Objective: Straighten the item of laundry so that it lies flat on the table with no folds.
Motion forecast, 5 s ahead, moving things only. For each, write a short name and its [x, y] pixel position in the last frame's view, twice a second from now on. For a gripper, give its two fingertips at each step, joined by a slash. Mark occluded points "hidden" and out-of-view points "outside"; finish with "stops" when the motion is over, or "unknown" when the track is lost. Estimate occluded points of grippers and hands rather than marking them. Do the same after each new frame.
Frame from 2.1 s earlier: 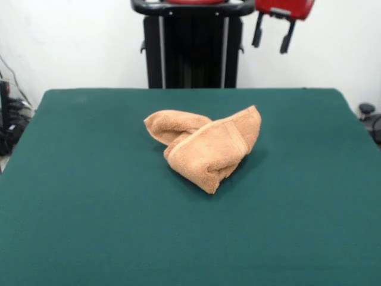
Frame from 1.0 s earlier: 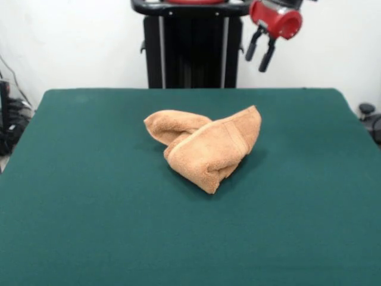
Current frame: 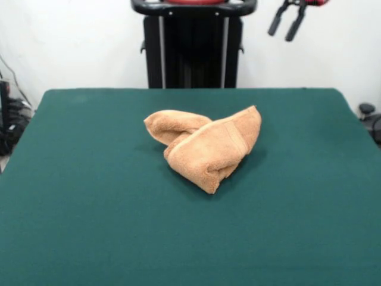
gripper: [272, 43]/[260, 39] [251, 49]/[239, 47] [253, 64]/[241, 60] [255, 90]/[243, 85] [243, 105]/[231, 100] [250, 103]/[239, 98] [293, 77]/[280, 75] [295, 74]/[282, 72] [275, 85]/[264, 83] [271, 91]/[260, 88] [262, 99]/[251, 95]

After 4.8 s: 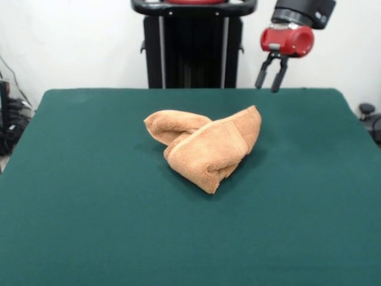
gripper: [272, 90]/[260, 87] [265, 97]/[254, 93] [252, 105]/[241, 101] [245, 110]/[235, 105] [250, 108]/[239, 103] [274, 98]/[262, 96] [271, 98]/[259, 96] [258, 105]/[246, 103] [256, 109]/[245, 106] [253, 114]/[242, 109] [254, 116]/[243, 112]

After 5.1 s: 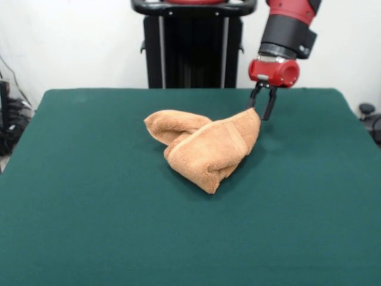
orange towel: [205, 145] [205, 145] [205, 145] [205, 145] [203, 145] [202, 145] [205, 143] [230, 117] [254, 101] [265, 95] [237, 102]
gripper: [262, 119]/[250, 115] [266, 118]/[253, 115] [266, 118]/[253, 115] [260, 121]/[248, 117] [252, 122]/[245, 119] [247, 120]/[247, 120] [250, 117]/[250, 117] [280, 78]/[280, 78] [317, 40]/[317, 40] [330, 26]/[330, 26] [256, 39]/[256, 39]

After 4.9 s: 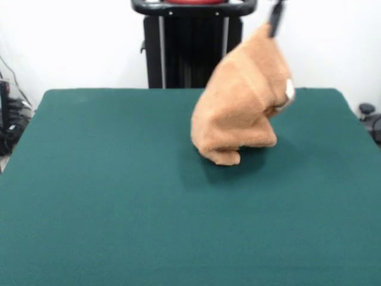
orange towel: [241, 100] [218, 107] [153, 110] [115, 103] [113, 99] [109, 91] [109, 77] [145, 84] [152, 57] [151, 13] [174, 3]
gripper: [269, 37]/[269, 37] [207, 44]/[207, 44] [98, 35]/[98, 35] [68, 24]/[68, 24] [78, 25]/[78, 25] outside outside [163, 4]/[163, 4] outside outside outside

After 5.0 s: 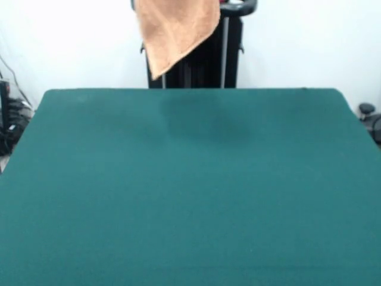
orange towel: [174, 3] [163, 6] [160, 36] [176, 32] [173, 37] [149, 66] [153, 63] [166, 74] [44, 89] [89, 111] [101, 116]

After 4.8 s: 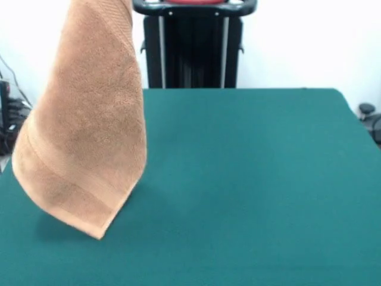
orange towel: [85, 115] [125, 117] [148, 119] [143, 127] [164, 135] [175, 136] [185, 126] [194, 116] [199, 110] [214, 100] [253, 87]
gripper: outside outside outside outside [219, 4]/[219, 4] [233, 21]/[233, 21] [247, 9]/[247, 9] [255, 4]/[255, 4] outside outside outside

